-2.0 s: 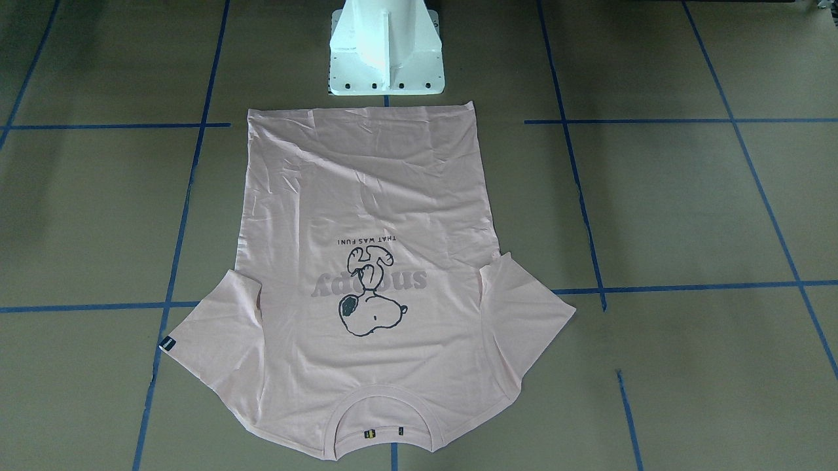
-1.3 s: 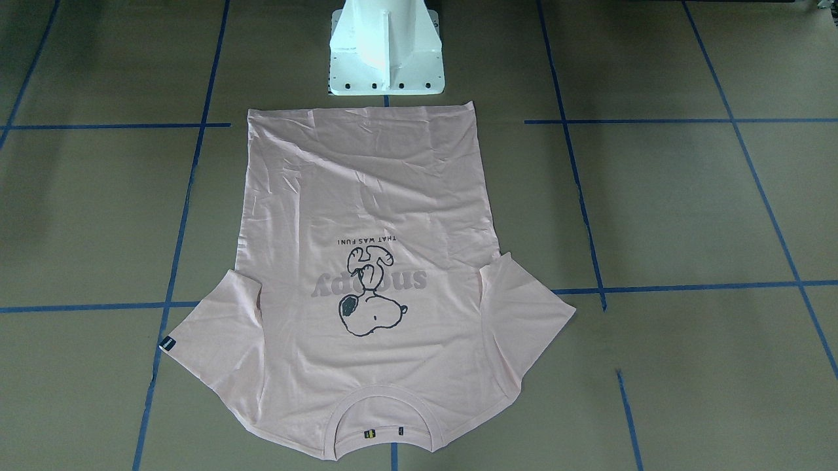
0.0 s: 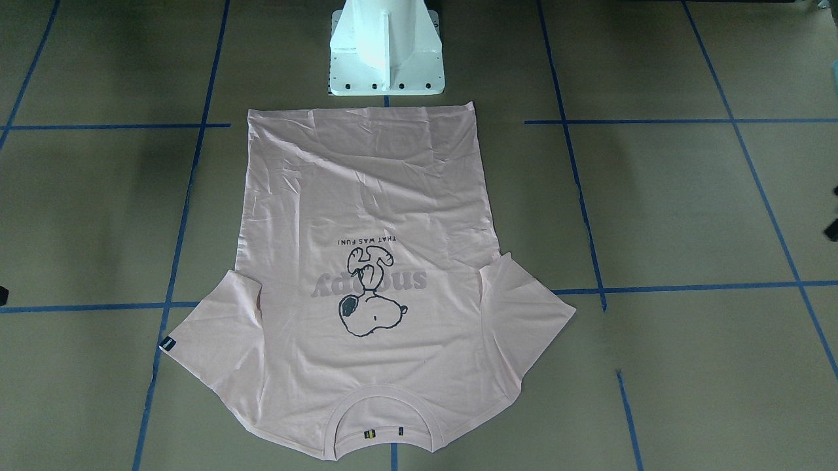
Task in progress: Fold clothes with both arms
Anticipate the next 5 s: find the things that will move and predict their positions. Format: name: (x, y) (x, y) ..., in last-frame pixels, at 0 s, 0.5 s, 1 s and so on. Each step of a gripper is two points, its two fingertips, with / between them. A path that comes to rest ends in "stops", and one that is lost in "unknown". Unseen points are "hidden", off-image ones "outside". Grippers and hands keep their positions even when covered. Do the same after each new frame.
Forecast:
robot's left gripper: outside (755, 285)/(697, 266) (715, 293)/(658, 275) (711, 293)/(654, 274) (710, 293)/(654, 274) (710, 293)/(654, 274) (710, 292)/(653, 272) (710, 292)/(654, 273) (708, 292)/(652, 274) (673, 303)/(620, 291) (613, 307)/(572, 306)
robot's right gripper: (5, 300)/outside (132, 334)/(72, 345) (187, 352)/(147, 355) (190, 343)/(159, 346) (187, 343)/(158, 345) (182, 345)/(166, 346) (188, 348)/(187, 348) (269, 332)/(268, 332) (307, 322)/(292, 320) (284, 332)/(226, 337) (190, 328)/(126, 344)

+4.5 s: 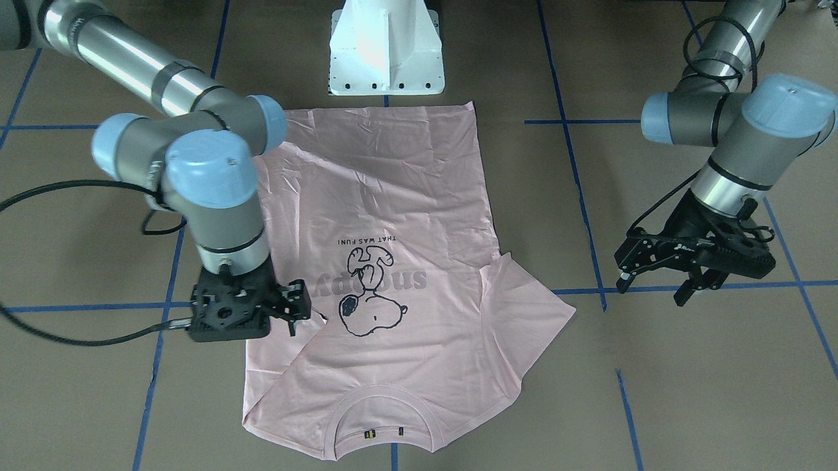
robot's left gripper: (674, 303)/(620, 291) (614, 307)/(572, 306) (593, 315)/(566, 316) (586, 316)/(561, 317) (575, 315)/(552, 315) (569, 315)/(556, 316) (570, 315)/(557, 315) (571, 315)/(559, 315) (565, 315)/(565, 315) (550, 315)/(550, 315) (496, 314)/(495, 314)
robot's right gripper: (286, 332)/(228, 336) (191, 328)/(127, 344) (180, 326)/(117, 344) (176, 327)/(113, 344) stops

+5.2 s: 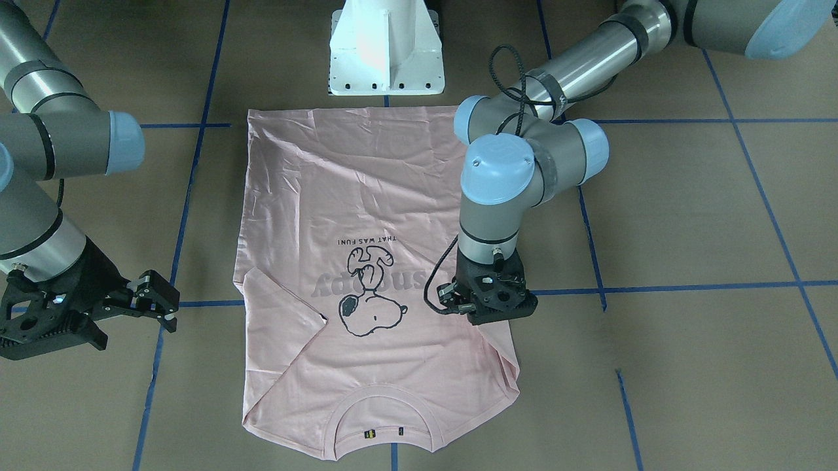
robot's left gripper: (477, 319)/(476, 319) (460, 326)/(458, 326) (449, 291)/(415, 291) (456, 200)/(409, 189) (462, 137)/(421, 129) (473, 109)/(437, 106) (478, 107)/(450, 106) (473, 107)/(453, 106) (464, 106)/(460, 106) stops
robot's right gripper: (173, 327)/(109, 343) (174, 326)/(111, 342) (203, 292)/(144, 306) (256, 197)/(207, 206) (277, 127)/(235, 130) (267, 100)/(229, 106) stops

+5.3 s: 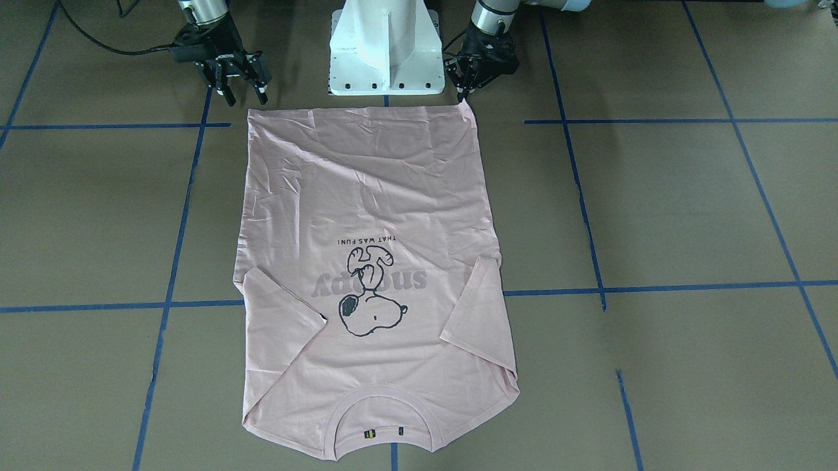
pink Snoopy T-shirt: (371, 277) (371, 277) (371, 277) (371, 277) (371, 277) (374, 248) (378, 210) (383, 196) (391, 242) (396, 253) (398, 260)
robot's left gripper: (458, 102)/(458, 102) (456, 99)/(455, 99) (455, 98)/(455, 98) (455, 97)/(454, 97) (454, 97)/(454, 97) (452, 86)/(452, 86) (467, 1)/(467, 1) (467, 8)/(467, 8) (484, 110)/(484, 110) (530, 170)/(529, 170) (543, 237)/(543, 237)
robot's right gripper: (266, 106)/(238, 106) (265, 111)/(239, 110) (264, 114)/(240, 113) (268, 115)/(251, 115) (263, 118)/(255, 118) (254, 119)/(254, 119) (241, 48)/(240, 48) (262, 47)/(261, 47) (276, 143)/(275, 143) (273, 226)/(272, 226) (285, 286)/(284, 286)

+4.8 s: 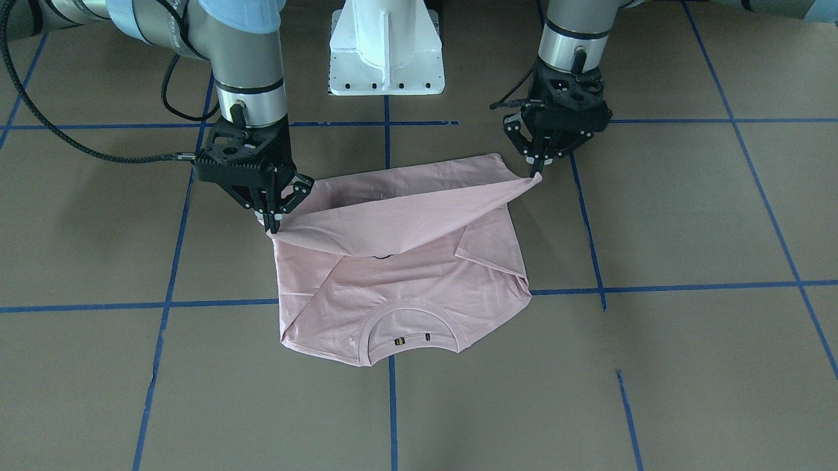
robot's left gripper: (540, 206)/(540, 206) (543, 265)/(542, 265) (545, 285)/(544, 285) (551, 284)/(534, 283) (565, 241)/(517, 232) (538, 182)/(496, 177) (508, 164)/(479, 164) (504, 167)/(481, 167) (503, 170)/(482, 170) (494, 170)/(484, 170) (492, 170)/(492, 170)
robot's right gripper: (280, 257)/(279, 257) (279, 311)/(278, 311) (277, 331)/(276, 331) (288, 334)/(260, 331) (284, 315)/(228, 321) (269, 273)/(213, 284) (268, 268)/(212, 279) stops

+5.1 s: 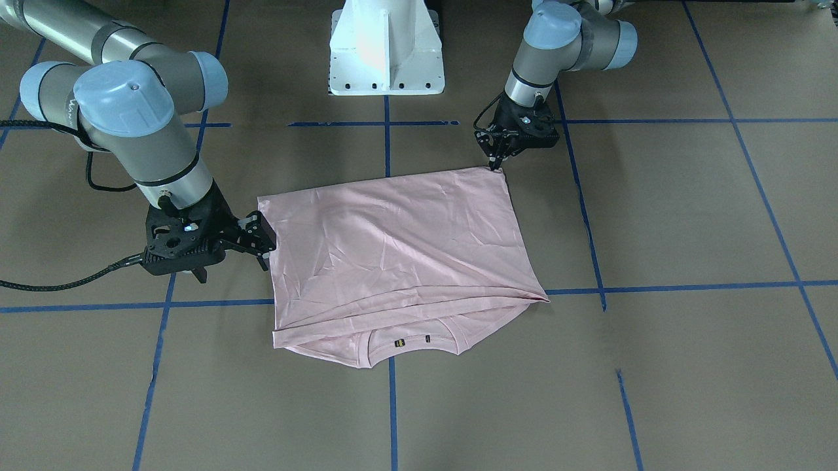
pink Snoopy T-shirt: (399, 263) (425, 273) (450, 289) (486, 317) (522, 344) stops
robot's left gripper: (493, 171)/(493, 171) (534, 204)/(533, 204) (599, 286)/(599, 286) (669, 405)/(668, 405) (700, 405)/(673, 401) (705, 383)/(645, 371) (692, 379)/(632, 365) (684, 376)/(626, 363) stops
robot's right gripper: (264, 267)/(208, 278) (265, 265)/(208, 276) (265, 265)/(209, 276) (265, 266)/(208, 277) (315, 254)/(264, 257) (404, 260)/(366, 254) (417, 259)/(388, 253) (427, 264)/(398, 259) stops

